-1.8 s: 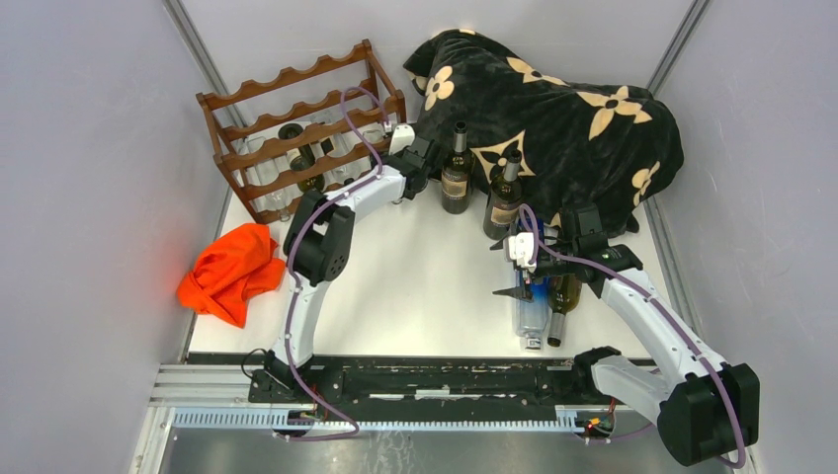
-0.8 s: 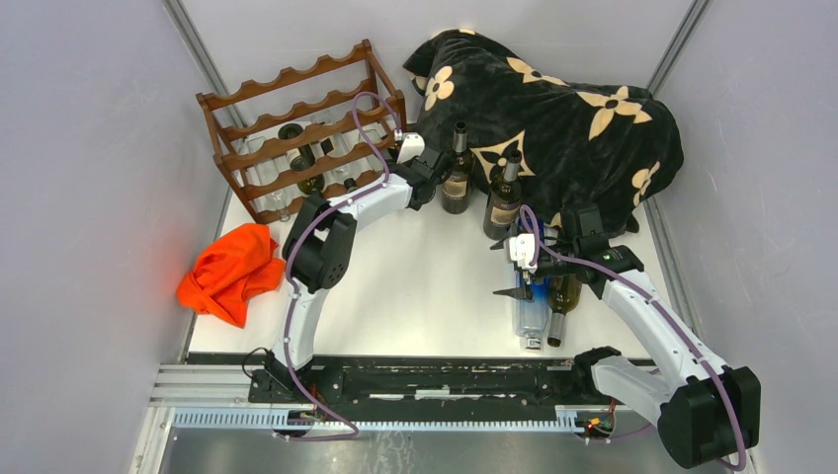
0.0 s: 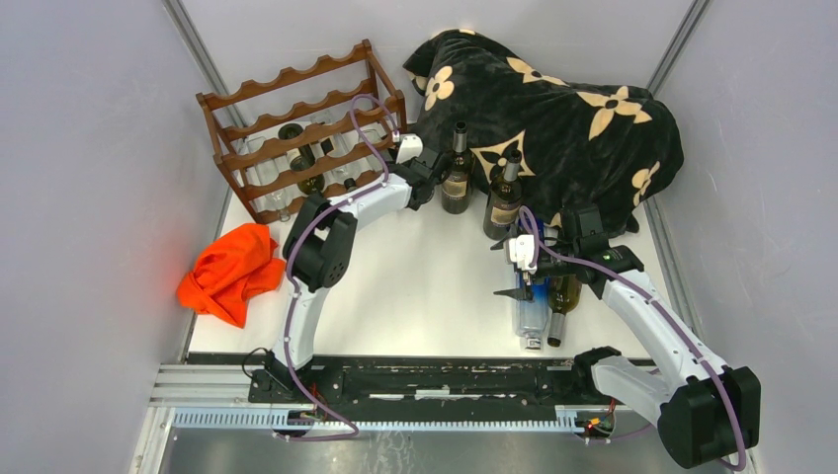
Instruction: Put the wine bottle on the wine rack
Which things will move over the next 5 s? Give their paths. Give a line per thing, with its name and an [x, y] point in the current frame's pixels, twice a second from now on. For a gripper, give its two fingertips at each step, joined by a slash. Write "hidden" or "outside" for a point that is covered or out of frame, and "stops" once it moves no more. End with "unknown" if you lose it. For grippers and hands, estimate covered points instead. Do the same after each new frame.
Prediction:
robot's left gripper: [387, 194]/[405, 192] [386, 192]/[396, 191] [385, 187]/[395, 185] [385, 187]/[395, 185] [380, 187]/[395, 184] [376, 183]/[395, 180] [379, 179]/[393, 176] [380, 176]/[389, 175] stops

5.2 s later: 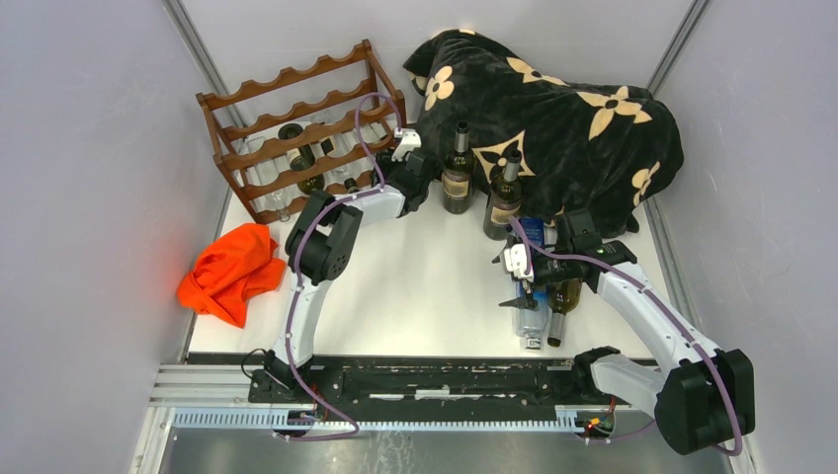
robot's left gripper: [372, 175]/[391, 174] [372, 163]/[392, 163] [368, 165]/[390, 165] [371, 164]/[389, 165] [378, 167]/[386, 167] [374, 164]/[382, 165] [372, 160]/[379, 161] [372, 157]/[380, 159] [366, 158]/[388, 162] [366, 159]/[391, 163] [364, 173]/[393, 175]

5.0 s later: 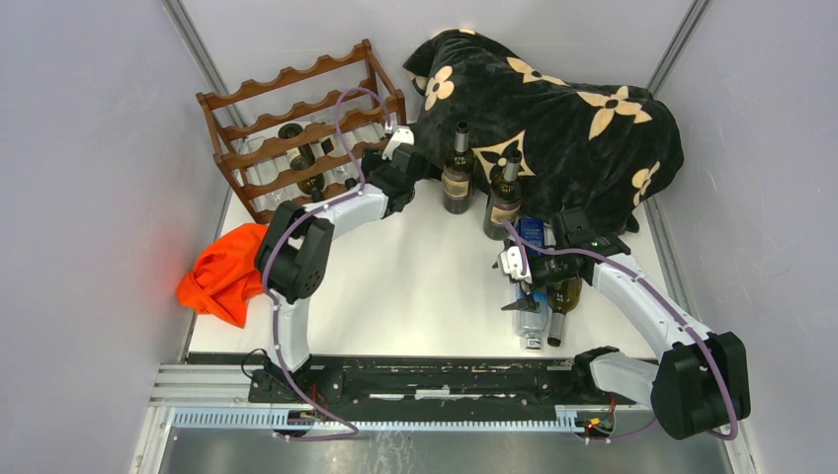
green wine bottle with tan label: [503, 203] [503, 203] [503, 203] [503, 203] [503, 203] [503, 203] [503, 203] [501, 204] [499, 207] [496, 224] [493, 252]
robot's left gripper: [364, 176]/[393, 178] [370, 211]/[402, 213] [399, 242]/[423, 246] [422, 266]/[440, 271] [424, 274]/[442, 280] [419, 269]/[436, 276] [415, 267]/[435, 273] [413, 262]/[433, 268] [416, 264]/[436, 270] [427, 267]/[448, 280] [427, 270]/[447, 286]
robot's right gripper: [502, 307]/[493, 267] [503, 303]/[495, 262] [503, 298]/[497, 257] [510, 282]/[511, 241] [523, 256]/[539, 219] [518, 245]/[533, 207] [509, 209]/[529, 176] [495, 204]/[517, 175] [488, 206]/[504, 183] [489, 223]/[504, 201] [488, 266]/[495, 245]

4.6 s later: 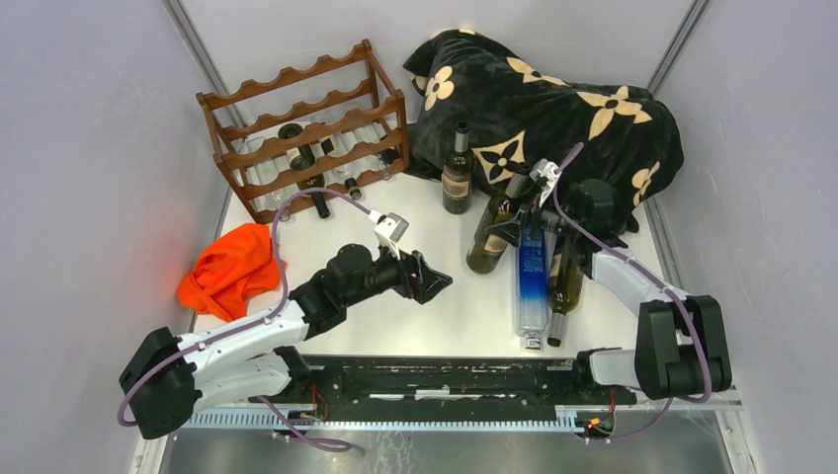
green wine bottle with tan label: [495, 230] [493, 258] [491, 267] [491, 267] [491, 267] [493, 267] [478, 271] [454, 280] [441, 288] stops
robot's left gripper: [429, 265]/[451, 279] [425, 273]/[445, 288] [428, 273]/[447, 286] [438, 277]/[458, 289] [453, 275]/[476, 288] [478, 284]/[497, 298] [462, 285]/[481, 300] [428, 292]/[449, 307] [409, 295]/[432, 309] [408, 290]/[431, 305] [404, 291]/[426, 307]
robot's right gripper: [487, 227]/[501, 206] [488, 263]/[494, 241] [488, 262]/[493, 243] [486, 261]/[491, 245] [487, 261]/[491, 245] [487, 260]/[491, 245] [485, 263]/[491, 241] [494, 263]/[501, 237] [499, 267]/[504, 235] [507, 296]/[496, 255] [483, 283]/[466, 245]

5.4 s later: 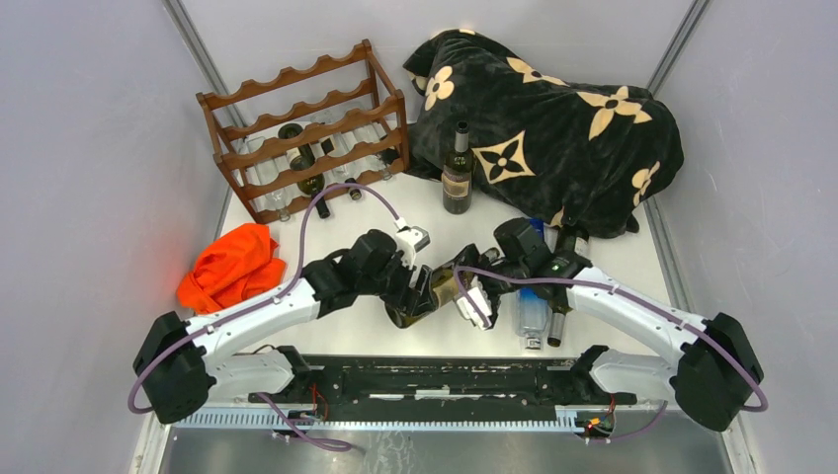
green wine bottle with tan label: [436, 289] [442, 288] [446, 286] [448, 287] [452, 286] [467, 249] [483, 240] [492, 237] [495, 240] [501, 237] [503, 236]
robot's left gripper: [413, 292]/[434, 306] [430, 289]/[449, 303] [429, 285]/[449, 299] [431, 281]/[453, 296] [403, 231]/[433, 247] [393, 242]/[413, 264] [439, 277]/[455, 296] [485, 275]/[503, 286] [504, 277]/[517, 283] [511, 273]/[523, 278] [515, 278]/[525, 281]
robot's right gripper: [462, 302]/[443, 267] [457, 301]/[442, 269] [456, 297]/[444, 266] [458, 297]/[447, 265] [461, 304]/[450, 271] [458, 268]/[461, 234] [472, 245]/[480, 228] [476, 233]/[483, 230] [481, 232]/[484, 234] [488, 227]/[491, 233] [489, 227]/[493, 231]

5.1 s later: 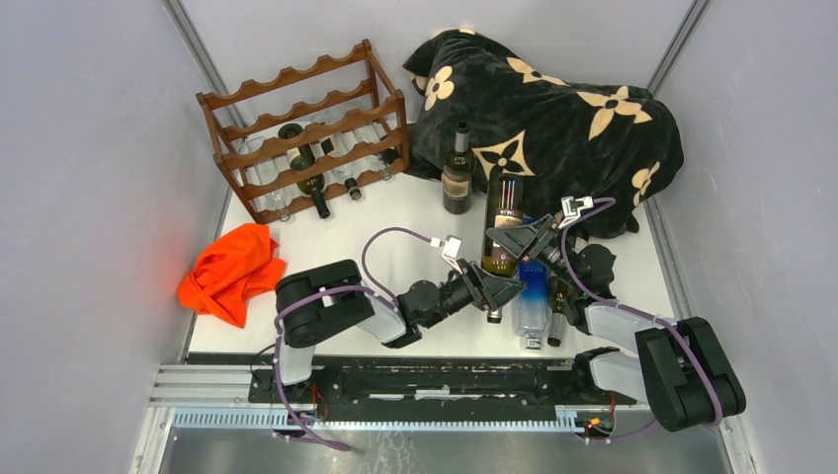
green wine bottle with tan label: [503, 236] [503, 237] [501, 237] [481, 243] [448, 238] [400, 223] [352, 208] [331, 208] [311, 210] [294, 209] [285, 206]
robot's left gripper: [515, 280]/[527, 284] [513, 285]/[528, 289] [517, 288]/[523, 289] [494, 293]/[499, 295] [468, 295]/[474, 296] [424, 289]/[434, 290] [358, 262]/[370, 260] [332, 259]/[343, 256] [316, 259]/[327, 255] [309, 260]/[320, 255] [300, 256]/[311, 251]

